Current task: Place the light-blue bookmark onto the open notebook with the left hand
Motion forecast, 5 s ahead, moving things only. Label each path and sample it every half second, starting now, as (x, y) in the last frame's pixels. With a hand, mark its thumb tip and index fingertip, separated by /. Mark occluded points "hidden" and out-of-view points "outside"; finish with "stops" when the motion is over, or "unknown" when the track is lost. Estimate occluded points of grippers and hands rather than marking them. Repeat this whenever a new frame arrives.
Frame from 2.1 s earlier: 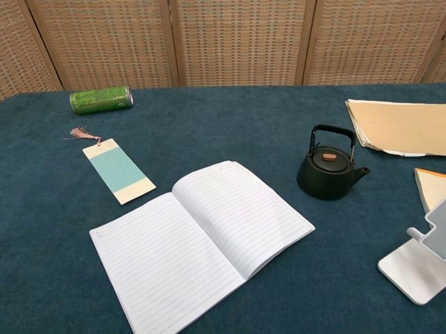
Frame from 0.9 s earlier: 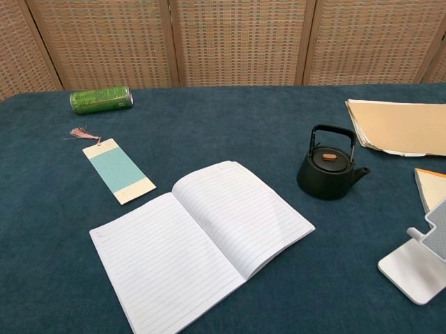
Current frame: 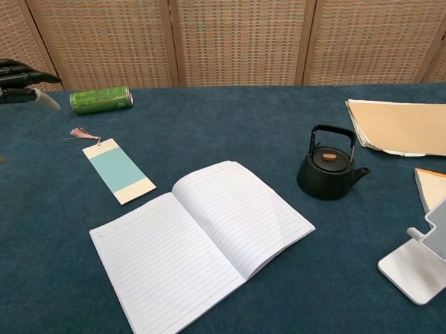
light-blue bookmark with pink tassel: (118, 170) (118, 170) (118, 170) (118, 170) (118, 170) (118, 170) (118, 170) (118, 170) (117, 170) (118, 170) (129, 169)
silver and black robot hand: (4, 161)/(59, 109) (53, 171)/(100, 133) (73, 176)/(115, 144) (84, 179)/(125, 149) (93, 181)/(131, 152) (97, 184)/(136, 157) (98, 186)/(138, 160) (99, 185)/(137, 162) (99, 185)/(135, 163) (102, 184)/(136, 163) (112, 183)/(147, 161)

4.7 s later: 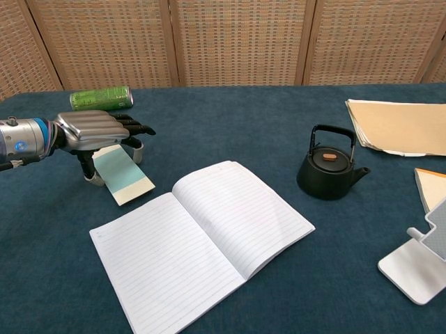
light-blue bookmark with pink tassel: (119, 170) (135, 169) (152, 177) (169, 199) (182, 220) (190, 238) (192, 249) (192, 245) stops
silver and black robot hand: (103, 184)/(137, 163) (118, 183)/(154, 160) (133, 191)/(172, 167) (148, 214)/(190, 189) (159, 234)/(203, 208) (166, 249)/(210, 221) (166, 259)/(210, 232) (168, 256)/(215, 227) (158, 259)/(229, 211) (168, 244)/(225, 215) (164, 221)/(197, 234)

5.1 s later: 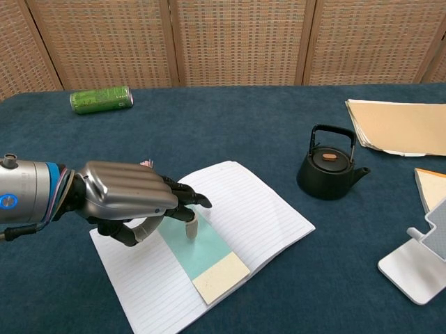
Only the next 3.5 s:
silver and black robot hand: (162, 216)/(191, 238) (166, 221)/(196, 240) (161, 225)/(190, 245) (162, 227)/(190, 247) (165, 228)/(193, 247) (156, 206)/(191, 219) (107, 178)/(146, 144) (48, 170)/(85, 74)

